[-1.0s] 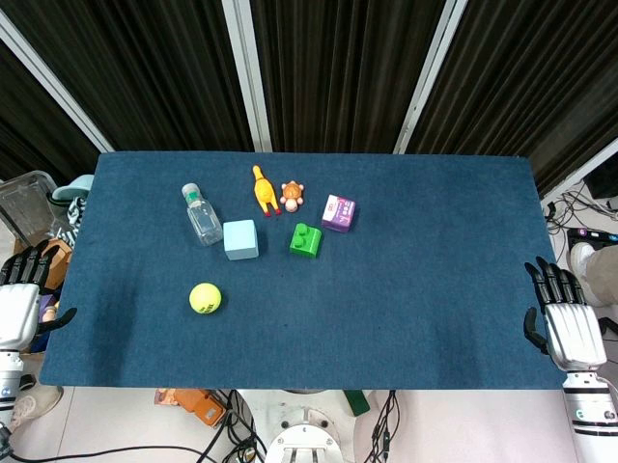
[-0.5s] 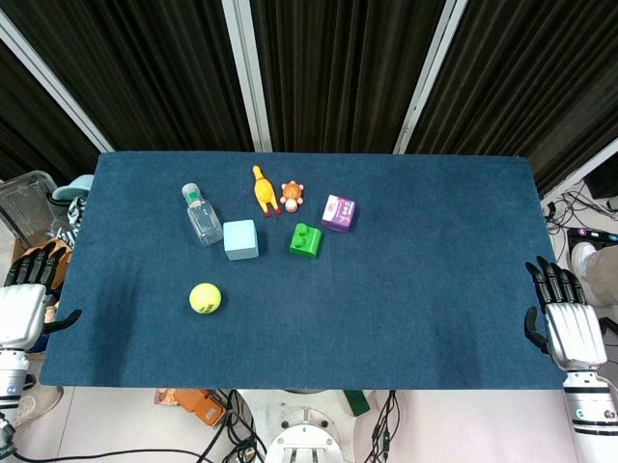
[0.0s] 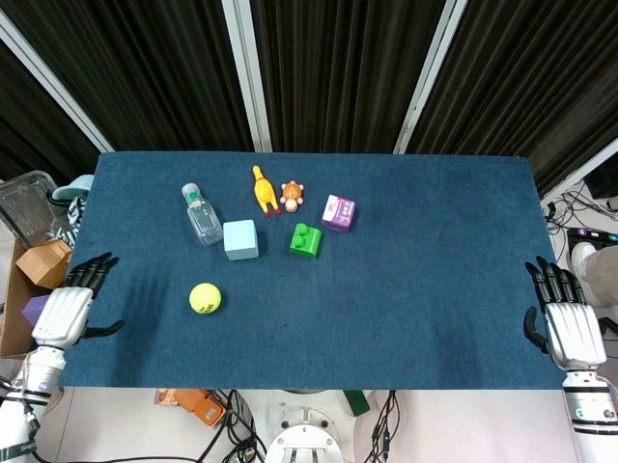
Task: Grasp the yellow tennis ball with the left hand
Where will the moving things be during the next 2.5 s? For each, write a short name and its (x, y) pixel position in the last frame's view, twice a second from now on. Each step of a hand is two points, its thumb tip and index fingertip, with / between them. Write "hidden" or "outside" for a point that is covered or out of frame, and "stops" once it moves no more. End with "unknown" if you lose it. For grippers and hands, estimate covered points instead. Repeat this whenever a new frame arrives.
yellow tennis ball: (205, 298) (205, 298) (205, 298) (204, 299) (199, 298) (180, 275)
left robot hand: (123, 322)/(118, 258) (178, 330)/(184, 268) (199, 331)/(210, 272) (207, 328)/(221, 273) (206, 318)/(216, 282) (192, 293)/(196, 261)

